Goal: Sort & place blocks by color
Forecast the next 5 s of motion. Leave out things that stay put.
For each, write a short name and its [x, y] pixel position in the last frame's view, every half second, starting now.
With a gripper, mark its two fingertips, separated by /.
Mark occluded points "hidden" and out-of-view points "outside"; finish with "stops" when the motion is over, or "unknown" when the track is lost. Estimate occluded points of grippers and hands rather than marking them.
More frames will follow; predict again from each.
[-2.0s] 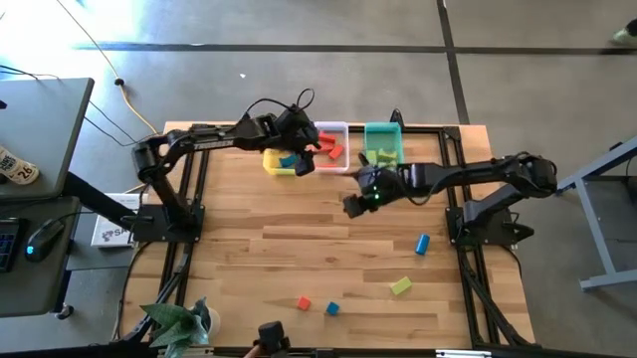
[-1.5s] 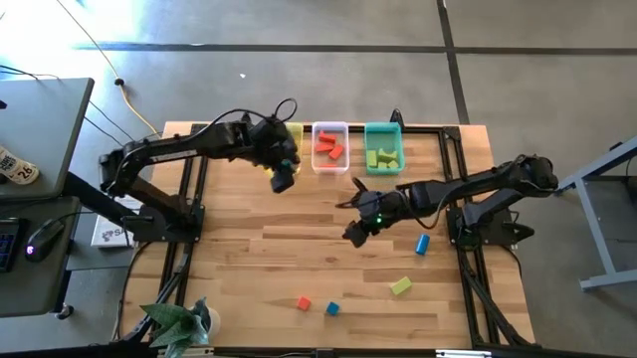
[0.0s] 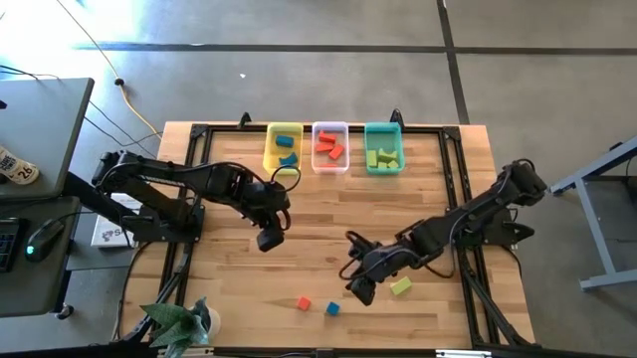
robot's left gripper: [279, 222]/[283, 234] [280, 218]/[284, 230] [280, 218]/[285, 230] [280, 218]/[285, 230] [280, 218]/[285, 230] [280, 218]/[284, 230] [280, 218]/[284, 230] [280, 218]/[285, 229] [280, 215]/[285, 226] [282, 202]/[287, 214] [280, 175]/[285, 187]
robot's right gripper: [347, 287]/[351, 279] [346, 300]/[350, 292] [349, 295]/[353, 285] [348, 295]/[353, 284] [340, 304]/[345, 290] [340, 311]/[345, 297] [335, 314]/[340, 300] [332, 316]/[337, 303] [330, 306]/[332, 301] [330, 288]/[332, 283] [322, 256]/[325, 251]

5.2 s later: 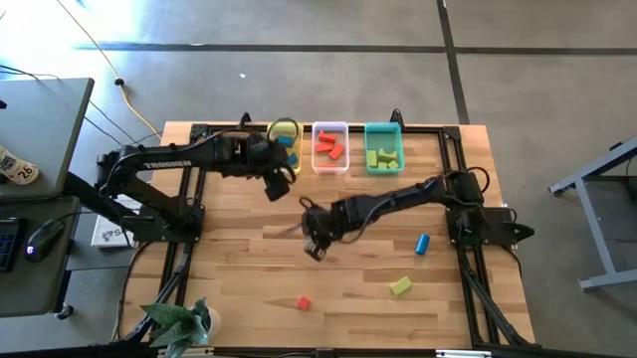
blue cube: hidden hidden [290, 137] [289, 140] [287, 144] [287, 148] [286, 151] stops
robot's left gripper: [276, 161]/[283, 173] [266, 139]/[273, 150] [266, 120]/[274, 130] [269, 120]/[278, 128] [277, 134]/[285, 142] [272, 158]/[278, 168] [276, 180]/[277, 193] [285, 213]/[282, 227] [285, 237]/[280, 254] [301, 264]/[293, 283] [308, 284]/[300, 301]
robot's right gripper: [317, 240]/[320, 236] [292, 193]/[296, 190] [288, 149]/[291, 147] [284, 150]/[287, 147] [287, 158]/[291, 153] [293, 158]/[300, 153] [313, 163]/[321, 158] [325, 155]/[334, 149] [326, 163]/[334, 157] [327, 174]/[334, 166] [329, 174]/[337, 166]

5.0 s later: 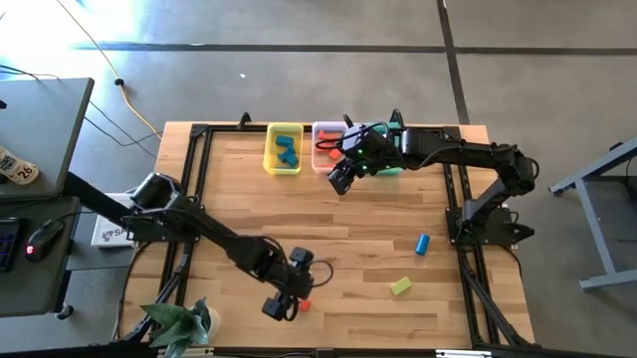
robot's left gripper: [308, 284]/[300, 301] [309, 294]/[301, 311] [309, 296]/[301, 312] [310, 295]/[306, 305] [312, 279]/[310, 286] [328, 230]/[326, 236] [332, 174]/[332, 180] [330, 144]/[332, 151] [329, 141]/[331, 150] [329, 139]/[332, 151] [329, 134]/[333, 147]
robot's right gripper: [329, 174]/[337, 166] [331, 174]/[339, 166] [333, 175]/[341, 167] [335, 176]/[343, 168] [337, 171]/[344, 162] [349, 156]/[357, 148] [364, 155]/[374, 148] [373, 165]/[385, 162] [374, 199]/[387, 196] [371, 204]/[383, 199] [386, 200]/[398, 194]

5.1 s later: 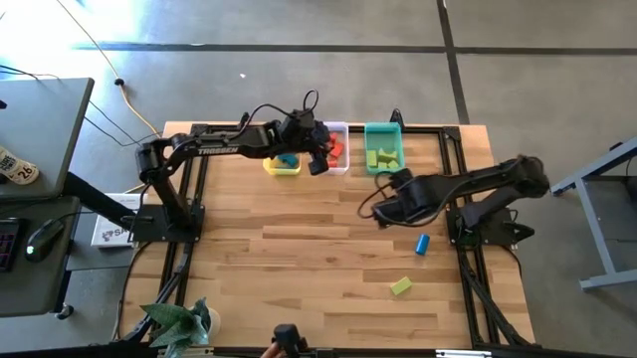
blue cylinder: [422, 244] [422, 244] hidden hidden hidden [391, 227] [365, 204] [351, 182] [346, 174] [342, 167] [340, 164]
robot's left gripper: [330, 134]/[333, 147] [330, 139]/[334, 152] [323, 129]/[328, 143] [321, 125]/[325, 139] [320, 126]/[324, 140] [320, 141]/[322, 155] [329, 164]/[329, 177] [335, 175]/[334, 185] [341, 169]/[341, 178] [345, 162]/[345, 171] [347, 160]/[347, 165]
robot's right gripper: [396, 202]/[409, 196] [412, 212]/[424, 212] [414, 242]/[426, 244] [416, 248]/[428, 251] [412, 251]/[418, 252] [383, 239]/[388, 240] [363, 215]/[367, 213] [349, 194]/[352, 190] [342, 183]/[345, 179] [339, 179]/[341, 175] [338, 174]/[341, 170]

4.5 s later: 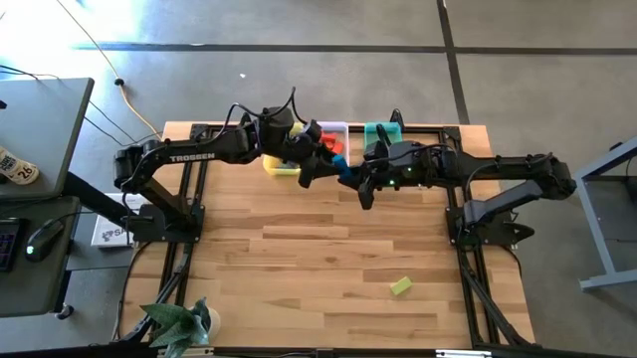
blue cylinder: [342, 167] [340, 164] [334, 165] hidden hidden hidden [278, 148] stops
robot's left gripper: [345, 162]/[345, 171] [347, 160]/[347, 165] [336, 156]/[337, 162] [296, 134]/[300, 139] [289, 141]/[294, 147] [288, 142]/[296, 150] [308, 139]/[315, 147] [326, 130]/[333, 140] [327, 130]/[333, 139] [324, 124]/[331, 134] [315, 110]/[322, 120]
robot's right gripper: [339, 179]/[341, 175] [338, 174]/[341, 170] [345, 191]/[350, 181] [364, 210]/[370, 199] [372, 223]/[377, 212] [390, 247]/[390, 234] [400, 274]/[395, 259] [404, 292]/[399, 278] [406, 293]/[401, 279] [401, 287]/[400, 282] [384, 267]/[386, 263]

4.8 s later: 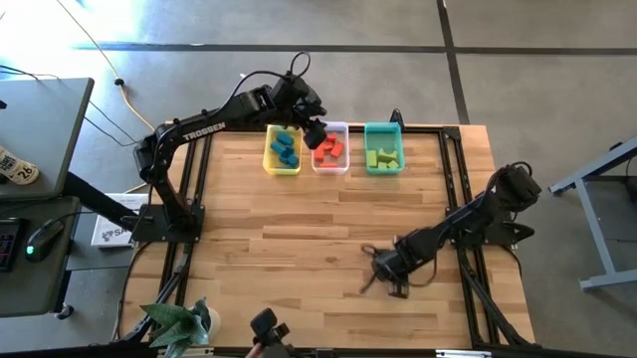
green rectangular block: hidden hidden [356, 190] [361, 157] hidden hidden [384, 156] [384, 156] [384, 156] hidden hidden
robot's left gripper: [319, 116]/[326, 126] [314, 107]/[320, 117] [312, 105]/[318, 115] [313, 106]/[319, 116] [309, 122]/[313, 132] [306, 134]/[309, 144] [298, 141]/[301, 151] [282, 146]/[285, 156] [271, 150]/[274, 160] [255, 159]/[258, 168] [246, 169]/[248, 178]
robot's right gripper: [394, 280]/[395, 275] [370, 243]/[372, 239] [357, 200]/[360, 198] [353, 162]/[356, 159] [370, 142]/[374, 141] [381, 138]/[385, 136] [382, 149]/[386, 148] [381, 149]/[389, 146] [377, 151]/[385, 148] [357, 156]/[364, 152] [360, 154]/[366, 147]

